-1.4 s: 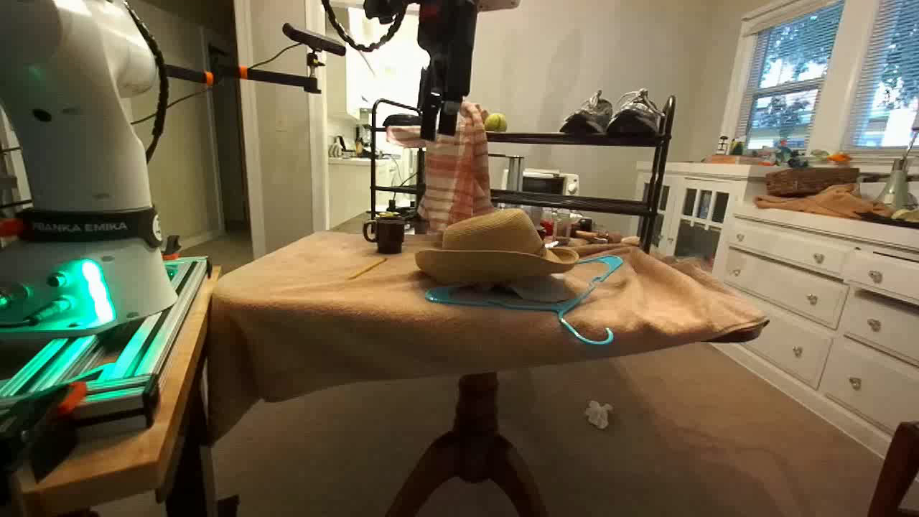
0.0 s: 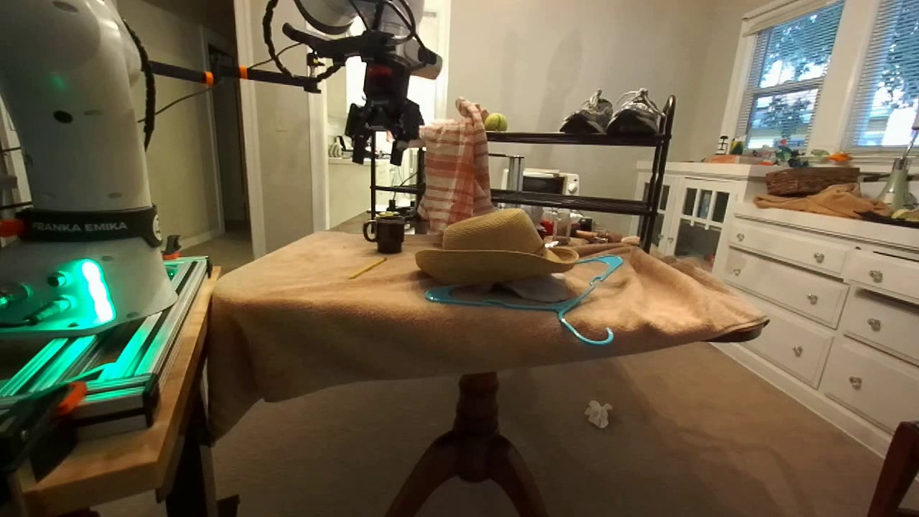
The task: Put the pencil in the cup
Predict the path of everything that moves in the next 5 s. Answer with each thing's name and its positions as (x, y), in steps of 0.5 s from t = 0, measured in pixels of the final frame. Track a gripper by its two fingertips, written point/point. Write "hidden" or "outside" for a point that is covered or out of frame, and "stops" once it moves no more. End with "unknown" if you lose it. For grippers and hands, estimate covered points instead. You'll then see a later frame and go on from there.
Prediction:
yellow pencil: (368, 267) (368, 267) (368, 267) (368, 267) (368, 267) (368, 267) (368, 267) (368, 267) (368, 267) (369, 266) (382, 245)
gripper: (395, 166)/(359, 165) (363, 189)/(325, 187) (352, 215)/(313, 213) (358, 238)/(321, 238) (359, 237)/(322, 237) (376, 238)/(339, 238) (381, 251)/(356, 250) (385, 258)/(363, 257) (386, 263)/(373, 262) (384, 262)/(380, 262) (392, 252)/(389, 252)

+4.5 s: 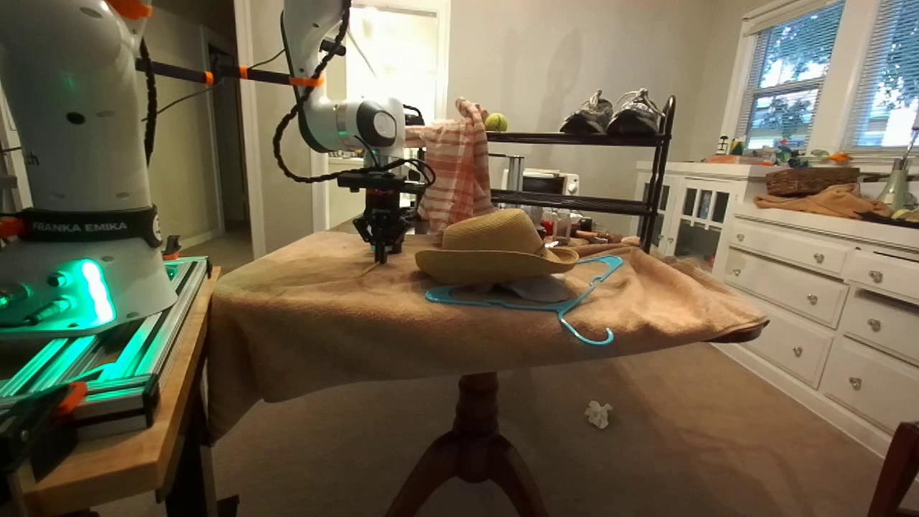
yellow pencil: (368, 267) (381, 246) (394, 224) (395, 194) (386, 180) (403, 174) (403, 181) (398, 193) (392, 205) (390, 215) (391, 224)
gripper: (384, 262)/(379, 262) (391, 254)/(387, 254) (414, 210)/(411, 210) (407, 183)/(404, 183) (393, 165)/(390, 165) (409, 163)/(406, 163) (411, 165)/(408, 165) (408, 174)/(405, 174) (398, 185)/(395, 184) (399, 191)/(390, 189) (411, 191)/(384, 189)

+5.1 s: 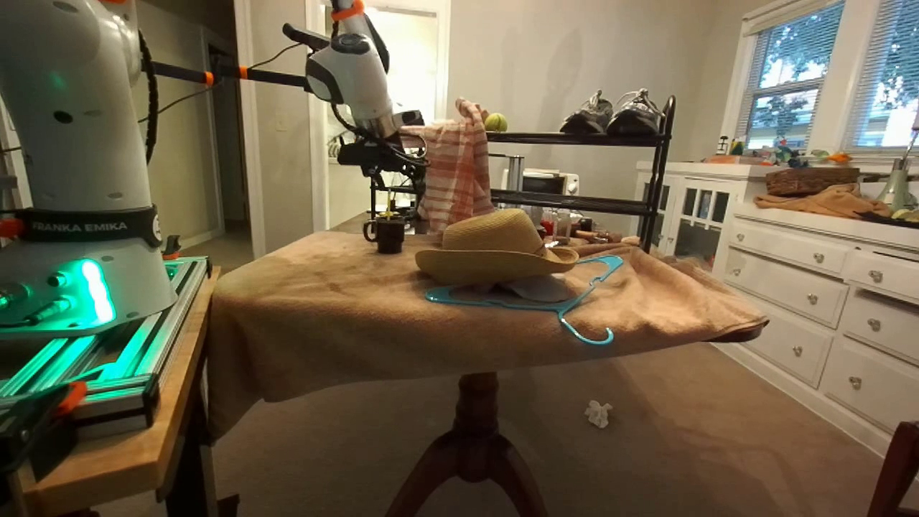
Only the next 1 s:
gripper: (415, 191)/(383, 190) (391, 215)/(360, 217) (373, 256)/(343, 254)

